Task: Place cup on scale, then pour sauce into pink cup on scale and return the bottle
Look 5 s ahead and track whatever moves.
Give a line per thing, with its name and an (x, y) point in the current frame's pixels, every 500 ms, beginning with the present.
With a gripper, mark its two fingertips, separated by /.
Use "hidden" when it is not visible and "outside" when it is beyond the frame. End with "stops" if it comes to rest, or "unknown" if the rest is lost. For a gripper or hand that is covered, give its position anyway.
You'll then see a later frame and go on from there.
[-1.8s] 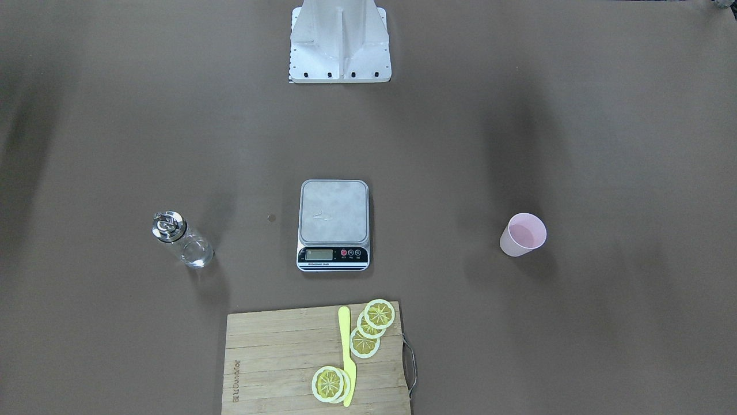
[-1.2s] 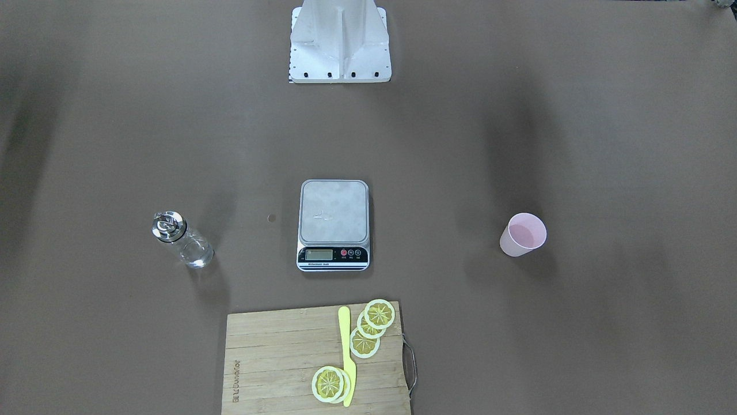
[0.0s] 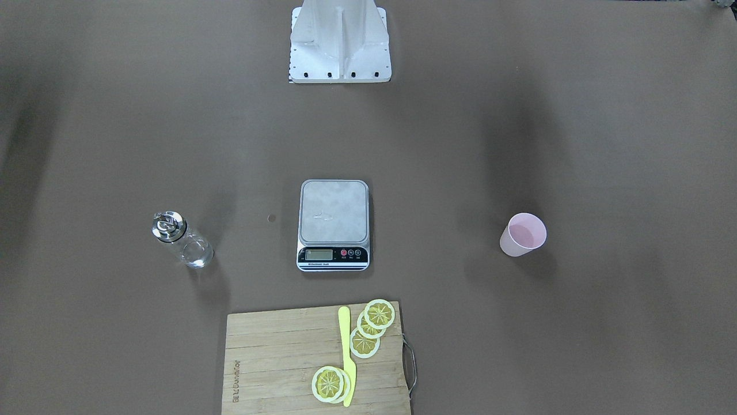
robot's left gripper: outside outside outside outside outside/(719, 177) (639, 186)/(596, 193) (592, 204)/(551, 212) (576, 216)/(537, 223) (562, 221)/(526, 228) (557, 226)/(524, 232) (549, 229)/(527, 233)

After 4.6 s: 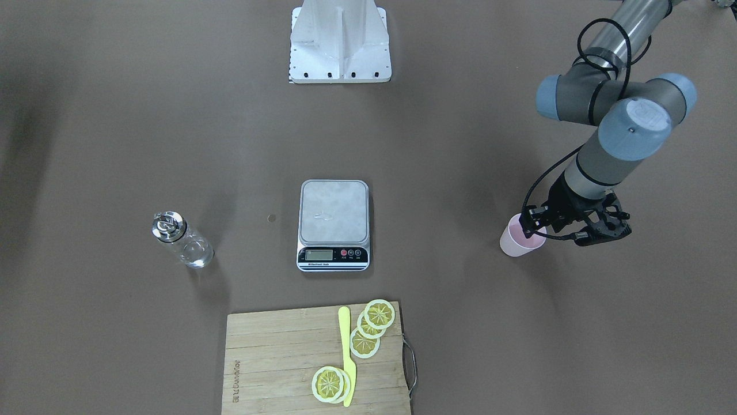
pink plastic cup: (523, 235) (521, 233) (519, 232) (511, 228) (490, 221) (458, 212) (404, 202) (351, 192) (338, 193) stops
robot's left gripper: (555, 228)/(525, 233) (548, 229)/(528, 233) (544, 229)/(529, 231) (530, 223)/(529, 223) (519, 214)/(518, 214) (474, 206)/(473, 206) (405, 185)/(404, 186) (363, 183)/(362, 184) (353, 184)/(353, 184) stops

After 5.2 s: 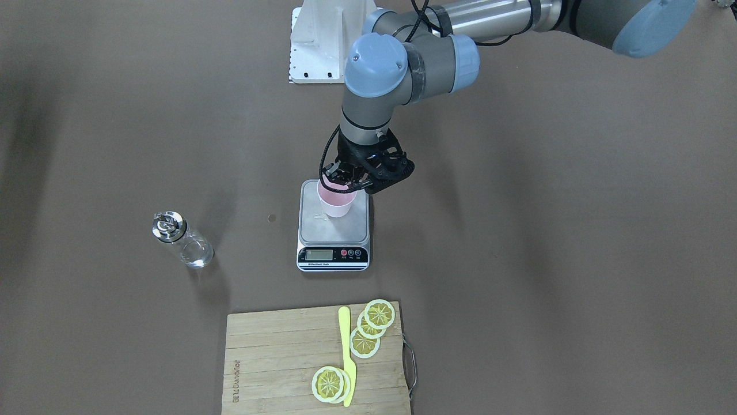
robot's left gripper: (352, 185)/(350, 186) (363, 175)/(332, 188) (390, 165)/(350, 179) (431, 160)/(392, 174) (462, 163)/(422, 175) (470, 165)/(430, 178) (472, 168)/(433, 181) (473, 170)/(434, 184) stops
robot's right gripper: outside outside outside outside (78, 130)/(21, 148) (169, 150)/(117, 159) (193, 158)/(142, 164) (198, 179)/(150, 186) (198, 193)/(153, 201) (200, 204)/(154, 211) (200, 213)/(152, 219)

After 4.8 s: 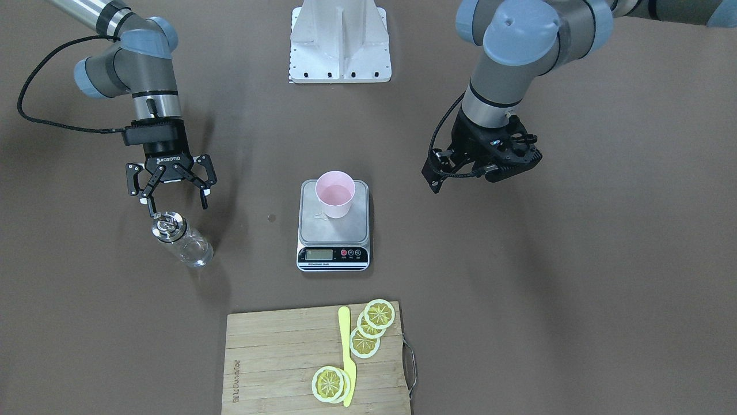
robot's right gripper: (203, 209)/(156, 216) (200, 221)/(153, 227) (205, 228)/(158, 235) (206, 242)/(159, 248) (212, 249)/(165, 256) (211, 249)/(165, 256) (211, 247)/(165, 255) (211, 246)/(165, 254) (209, 243)/(164, 251) (210, 242)/(169, 250) (210, 244)/(177, 250)

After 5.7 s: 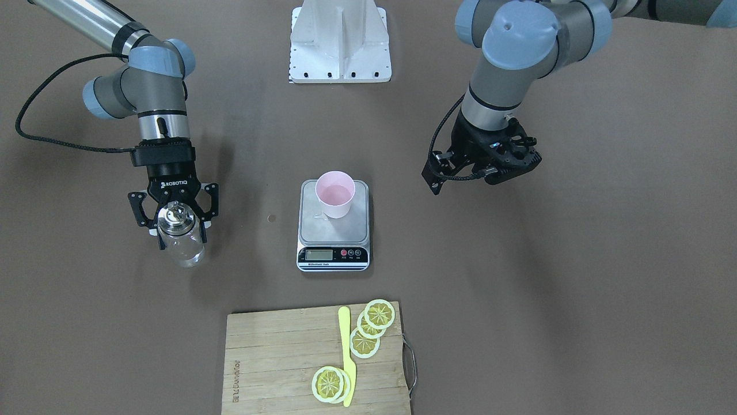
clear glass bottle with metal spout: (181, 234) (194, 226) (207, 217) (198, 212) (197, 211) (199, 212) (209, 209) (225, 204) (232, 202) (239, 201) (247, 198)
robot's left gripper: (474, 176)/(436, 190) (477, 178)/(439, 192) (477, 178)/(438, 192) (478, 178)/(439, 192) (482, 179)/(443, 194) (509, 185)/(469, 198) (555, 186)/(513, 197) (584, 189)/(541, 199) (589, 190)/(546, 200) stops
robot's right gripper: (202, 242)/(166, 248) (217, 232)/(179, 240) (231, 225)/(193, 234) (220, 218)/(181, 227) (207, 225)/(169, 233) (214, 222)/(178, 227) (223, 220)/(191, 221) (230, 215)/(203, 211) (230, 216)/(209, 208) (239, 213)/(222, 202) (243, 211)/(231, 198)

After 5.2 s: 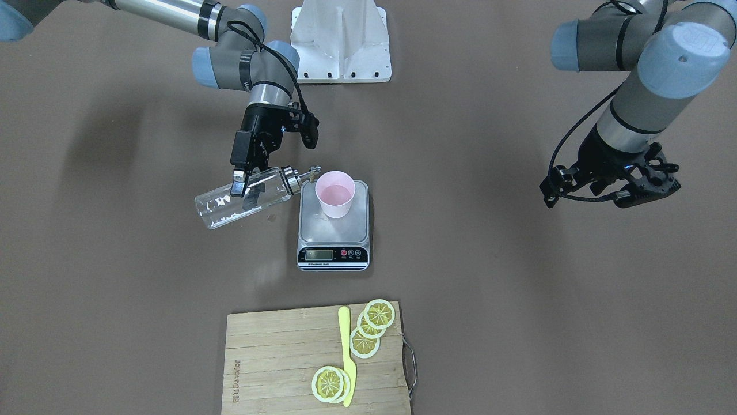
clear glass bottle with metal spout: (250, 197) (251, 197) (252, 197) (253, 197) (258, 198) (262, 198) (257, 200) (244, 203) (214, 213) (173, 227) (133, 241)
robot's right gripper: (247, 211)/(235, 198) (249, 212)/(242, 198) (246, 213)/(242, 198) (244, 210)/(243, 193) (251, 207)/(246, 190) (260, 210)/(247, 198) (268, 212)/(248, 203) (259, 216)/(231, 210) (217, 227)/(180, 226) (168, 247)/(126, 249) (148, 257)/(108, 258)

